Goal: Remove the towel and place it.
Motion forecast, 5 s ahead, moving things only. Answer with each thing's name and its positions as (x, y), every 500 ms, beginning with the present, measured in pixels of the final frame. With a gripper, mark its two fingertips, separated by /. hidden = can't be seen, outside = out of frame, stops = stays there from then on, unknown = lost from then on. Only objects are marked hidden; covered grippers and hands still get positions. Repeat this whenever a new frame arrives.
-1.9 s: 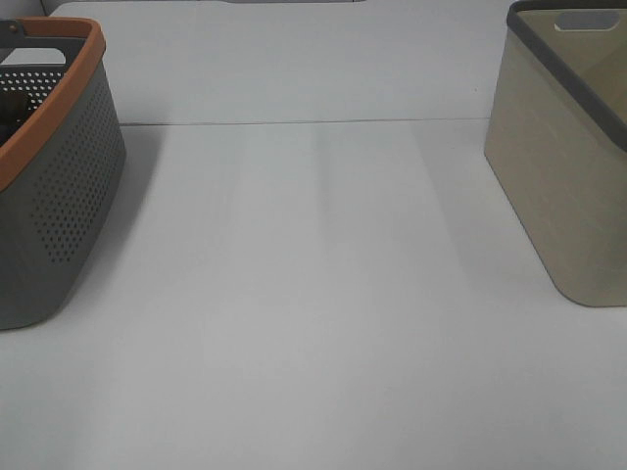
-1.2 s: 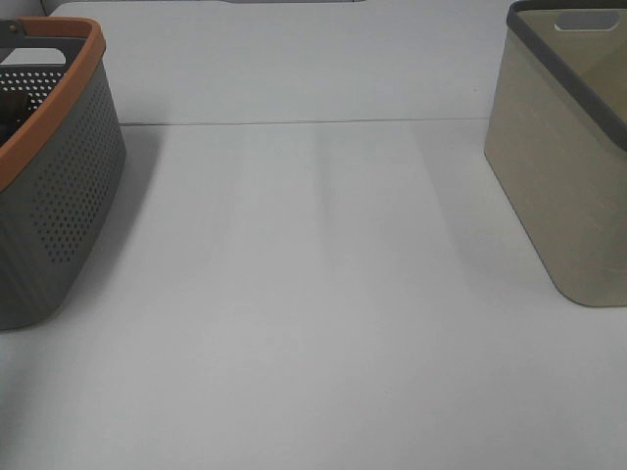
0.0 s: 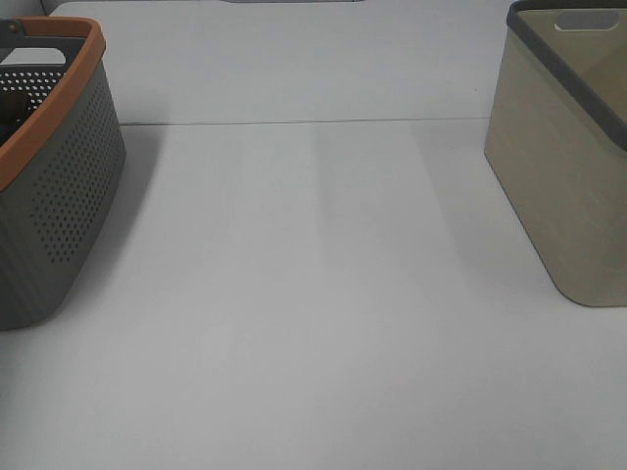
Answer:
dark grey towel: (5, 132) (5, 130) (5, 129) (6, 125) (16, 88) (27, 51) (150, 28) (229, 33) (283, 50) (289, 54) (294, 58)
right gripper: outside outside outside outside outside outside outside (524, 127)/(584, 49) (407, 113)/(471, 36) (253, 85)/(320, 19) (198, 81)/(278, 22)

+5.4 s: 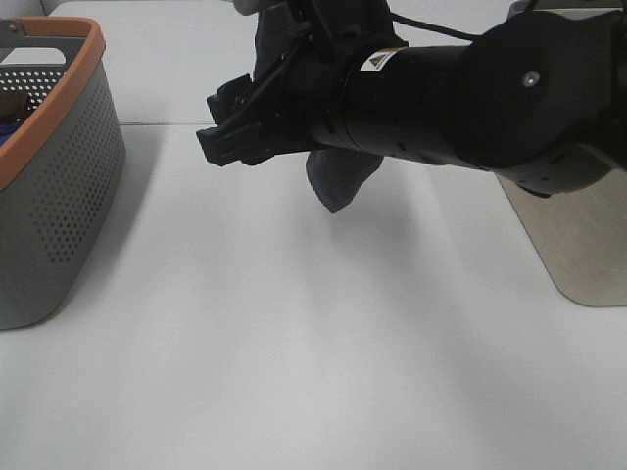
dark grey towel: (318, 69) (291, 61) (295, 64) (299, 68) (300, 67) (300, 68) (299, 69) (298, 69) (297, 69) (299, 75) (308, 77)
right gripper: (214, 98)/(299, 39) (239, 100)/(317, 53) (250, 93)/(321, 50) (253, 88)/(323, 47) (233, 92)/(314, 41) (241, 90)/(318, 44) (229, 86)/(322, 42) (217, 82)/(325, 41) (205, 80)/(329, 40) (202, 90)/(336, 48) (214, 101)/(349, 60)

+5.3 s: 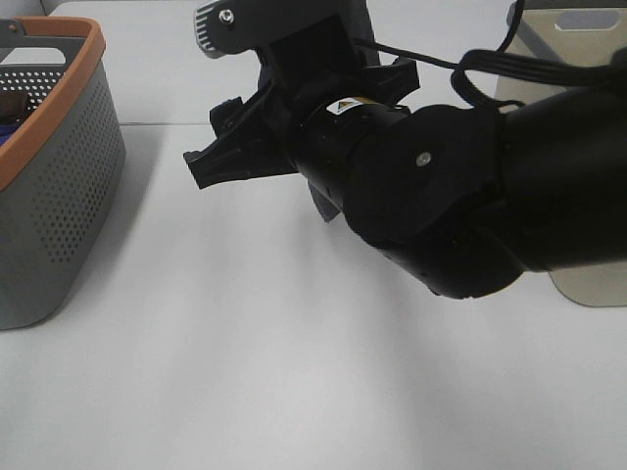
dark grey towel: (315, 78) (305, 72) (306, 76) (309, 79) (279, 80) (246, 107) (253, 124) (280, 95) (306, 65) (304, 126) (302, 187)
right gripper: (225, 108)/(358, 67) (275, 94)/(367, 67) (293, 92)/(363, 71) (314, 89)/(359, 75) (321, 73)/(337, 68) (332, 57)/(343, 51) (345, 96)/(351, 88) outside outside outside (440, 249)/(449, 250)

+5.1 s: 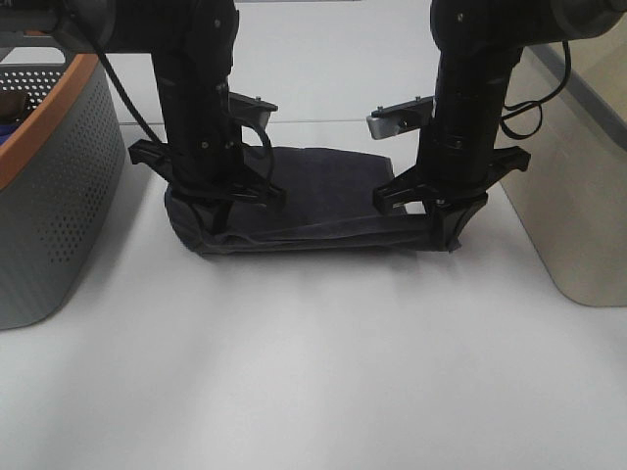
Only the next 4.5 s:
dark grey towel: (302, 204) (299, 251) (296, 276) stops
left gripper: (208, 233)/(217, 233) (150, 321)/(192, 328) (132, 272)/(210, 298) (22, 137)/(123, 166) outside outside outside outside outside outside
right gripper: (440, 249)/(449, 250) (449, 301)/(487, 289) (421, 292)/(493, 277) (456, 211)/(537, 201) outside outside outside outside outside outside

